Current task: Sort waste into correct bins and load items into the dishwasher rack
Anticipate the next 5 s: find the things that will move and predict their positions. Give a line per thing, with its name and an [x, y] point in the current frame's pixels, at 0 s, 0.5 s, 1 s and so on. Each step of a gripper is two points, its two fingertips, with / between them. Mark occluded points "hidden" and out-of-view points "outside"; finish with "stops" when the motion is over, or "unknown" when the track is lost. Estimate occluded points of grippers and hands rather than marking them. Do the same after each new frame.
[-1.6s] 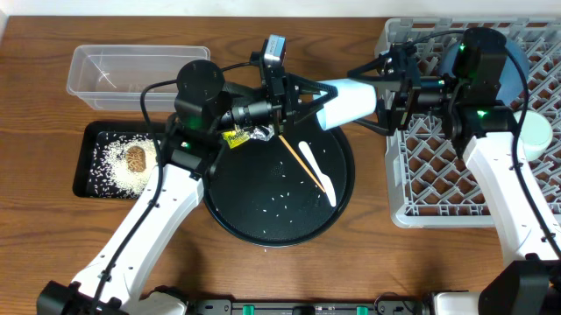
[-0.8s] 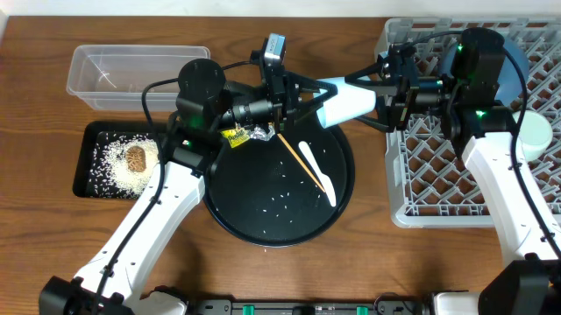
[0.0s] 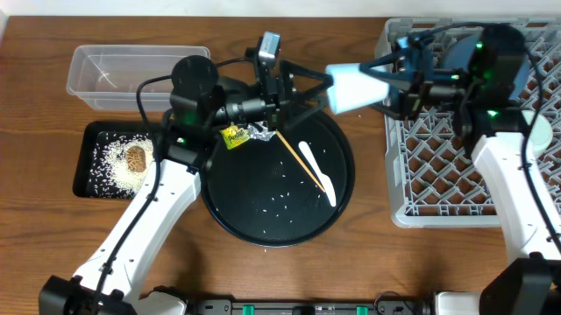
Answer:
light blue cup: [356, 88] [406, 73] [456, 57] [464, 54] [465, 51] [478, 74] [493, 103] [501, 131] [482, 149] [483, 150] [477, 155]
left gripper: [332, 79]/[326, 101] [326, 89]/[318, 110] [319, 99]/[310, 119] [318, 101]/[309, 121] [317, 103]/[307, 123] [317, 105]/[306, 125] [317, 107]/[306, 126] [317, 109]/[305, 128] [316, 112]/[303, 131] stops
right gripper: [360, 67]/[370, 105] [413, 56]/[418, 93] [465, 45]/[466, 82] [473, 43]/[475, 78] [473, 39]/[474, 75] [483, 61]/[488, 92] [494, 88]/[505, 115] [498, 114]/[515, 137] [477, 130]/[498, 152] [477, 131]/[498, 152] [472, 135]/[492, 154]

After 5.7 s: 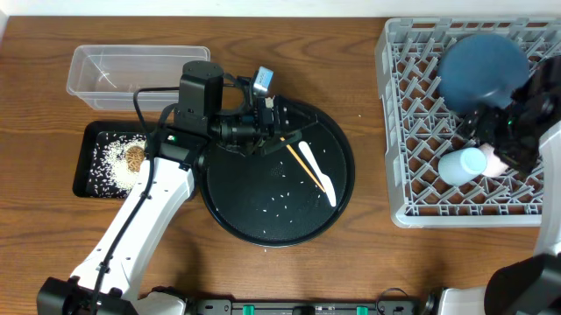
crumpled white tissue: hidden [266, 109] [266, 109] [266, 109] [266, 109] [266, 109] [266, 109] [266, 109] [268, 109] [272, 108] [278, 108]
left gripper: [316, 116]/[302, 135] [266, 149]/[259, 170] [245, 158]/[249, 180] [217, 152]/[217, 174] [189, 145]/[185, 167] [174, 142]/[168, 164] stops
right gripper: [462, 128]/[485, 149] [431, 112]/[452, 136] [402, 131]/[422, 147] [363, 142]/[384, 153] [323, 152]/[346, 158] [300, 160]/[324, 163] [300, 167]/[322, 169] [308, 166]/[327, 165] [312, 166]/[329, 165] [312, 172]/[326, 170] [315, 166]/[326, 165]

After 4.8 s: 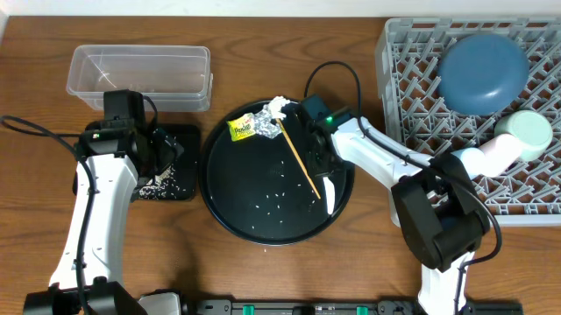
white plastic knife: [324, 179] [321, 164] [321, 165] [321, 165] [321, 165] [319, 161] [318, 159] [319, 157] [318, 158] [314, 162] [314, 163]
yellow and silver wrapper: [253, 126] [255, 125] [255, 125] [255, 125] [255, 125] [248, 130] [245, 132] [244, 133] [245, 132] [248, 129] [249, 129]
crumpled white tissue: [277, 108] [279, 108] [279, 108] [279, 108] [279, 108] [270, 109] [266, 109] [264, 110] [266, 110] [270, 109] [271, 108]
right gripper: [316, 174]/[327, 172] [315, 155]/[323, 154] [343, 115]/[355, 115] [307, 147]/[325, 146] [310, 175]/[330, 168] [310, 177]/[330, 170] [313, 175]/[332, 167] [324, 171]/[337, 164] [326, 172]/[336, 166] [319, 175]/[330, 171] [319, 161]/[332, 157]

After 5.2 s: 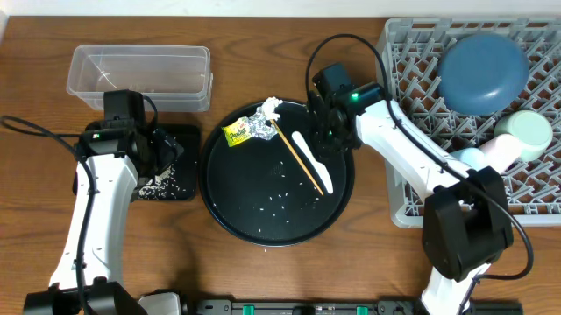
white plastic knife: [314, 163] [314, 163] [314, 163] [313, 163] [318, 158] [349, 122] [383, 108] [406, 105] [403, 113] hidden hidden
right gripper: [319, 154]/[333, 151] [309, 163]/[328, 157] [305, 170]/[323, 162] [307, 170]/[321, 163] [313, 162]/[324, 157] [345, 124]/[356, 121] [380, 104]/[390, 102] [403, 93]/[415, 93] [376, 103]/[394, 102] [294, 135]/[312, 129] [292, 152]/[309, 146]

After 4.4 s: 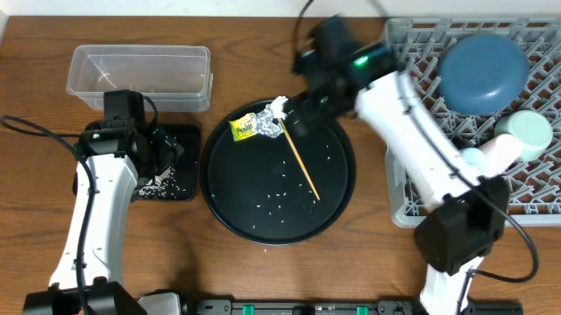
wooden chopstick: [299, 159] [299, 159] [299, 159] [302, 160] [319, 158] [361, 132] [403, 105] [406, 97] [401, 100] hidden hidden
right gripper: [295, 131]/[313, 125] [292, 148]/[310, 143] [291, 162]/[306, 157] [297, 163]/[307, 158] [313, 157]/[321, 153] [355, 130]/[364, 127] [397, 103]/[407, 101] [402, 93]/[414, 92] [396, 96]/[414, 95] [359, 108]/[379, 107] [278, 117]/[300, 117]

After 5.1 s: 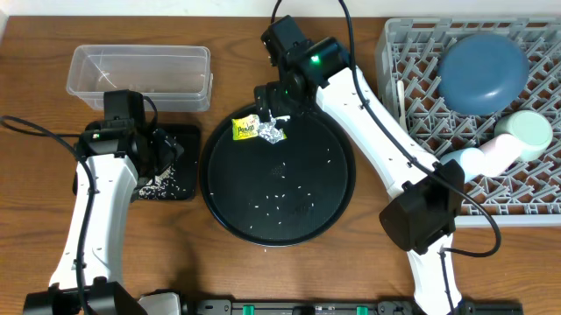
left gripper: [174, 142]/[168, 164] [174, 142]/[168, 164] [174, 142]/[168, 164] [174, 140]/[168, 162] [174, 139]/[167, 160] [215, 133]/[217, 157] [252, 123]/[256, 148] [273, 113]/[275, 138] [271, 117]/[272, 140] [266, 123]/[267, 141] [264, 125]/[264, 140]
right gripper: [262, 119]/[284, 119] [349, 86]/[368, 83] [399, 80]/[419, 75] stops

